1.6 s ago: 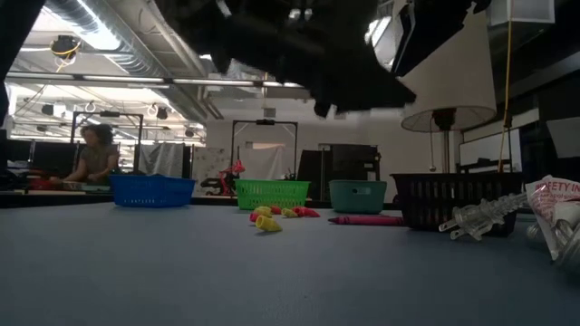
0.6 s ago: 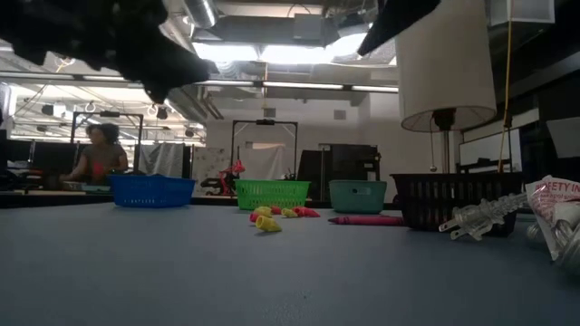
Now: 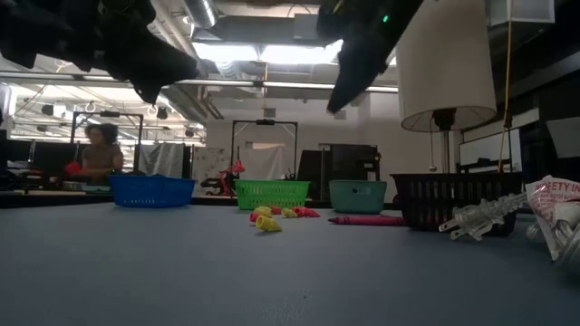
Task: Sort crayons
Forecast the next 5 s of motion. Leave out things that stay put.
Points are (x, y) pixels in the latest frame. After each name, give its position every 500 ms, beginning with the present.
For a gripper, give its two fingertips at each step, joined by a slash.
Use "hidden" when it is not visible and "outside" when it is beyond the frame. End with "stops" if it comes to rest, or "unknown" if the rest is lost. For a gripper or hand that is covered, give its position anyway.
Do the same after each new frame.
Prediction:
red crayon: hidden hidden hidden hidden hidden hidden hidden (358, 202) (342, 139) (430, 121) hidden
black plastic basket: (458, 204) (458, 204) (458, 204) (462, 204) (468, 204) stops
robot's left gripper: (199, 73)/(195, 64) (197, 79)/(193, 71) (196, 82)/(192, 74) stops
robot's right gripper: (328, 107)/(330, 109) (339, 188)/(333, 183) (351, 203)/(342, 199) (369, 212)/(358, 207) (371, 217)/(361, 211) (368, 228)/(357, 222) (365, 228)/(362, 227) (354, 206)/(352, 205) (343, 142)/(342, 142) (433, 125)/(430, 125) (458, 120)/(444, 122)

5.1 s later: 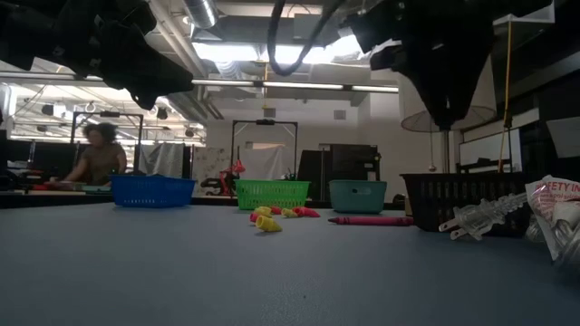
pink crayon: (372, 221) (372, 221) (372, 221) (372, 221) (372, 221) (371, 221) (368, 215) (372, 179) (405, 142) (452, 155) (463, 158)
magenta crayon: hidden hidden hidden hidden hidden hidden hidden (367, 216) (369, 217) (376, 219) (384, 220)
robot's right gripper: (459, 120)/(442, 122) (368, 124)/(357, 121) (326, 160)/(322, 160) (335, 207)/(330, 207) (341, 217)/(334, 215) (345, 229)/(341, 228) (342, 230)/(341, 229) (339, 178)/(339, 178) (374, 140)/(373, 140) (435, 164)/(433, 164) (446, 172)/(443, 172)

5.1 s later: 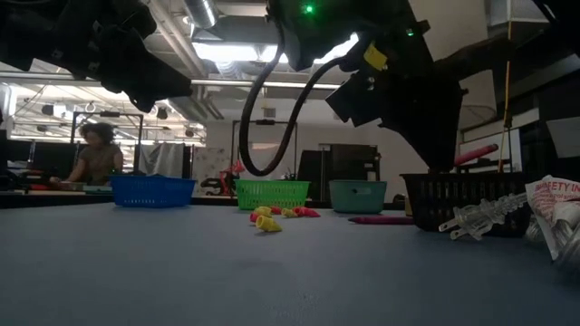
magenta crayon: (386, 220) (388, 221) (388, 221) (388, 221) (388, 221) (388, 221) (352, 180) (360, 124) (395, 95) (448, 134) (475, 177)
robot's left gripper: (193, 91)/(189, 83) (193, 91)/(189, 83) (193, 91)/(189, 83) (192, 93)/(188, 86) (192, 93)/(188, 86) (192, 93)/(188, 86) (182, 50)/(175, 40) (160, 39)/(152, 32) (158, 70)/(153, 66) (160, 80)/(156, 77) (160, 81)/(156, 77)
robot's right gripper: (447, 172)/(442, 172) (433, 171)/(413, 169) (363, 162)/(350, 159) (364, 199)/(354, 196) (387, 231)/(376, 228) (381, 228)/(380, 228) (346, 192)/(346, 192) (351, 109)/(350, 110) (390, 80)/(389, 81) (452, 136)/(450, 137) (475, 185)/(473, 185)

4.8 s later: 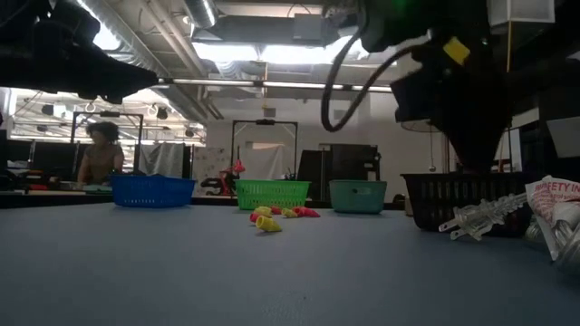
robot's right gripper: (479, 177)/(476, 177) (441, 185)/(433, 183) (429, 182)/(418, 178) (431, 128)/(419, 126) (438, 80)/(427, 79) (470, 58)/(461, 59) (477, 61)/(468, 62) (471, 88)/(462, 88) (461, 84)/(455, 84) (457, 104)/(450, 104) (469, 92)/(459, 94)

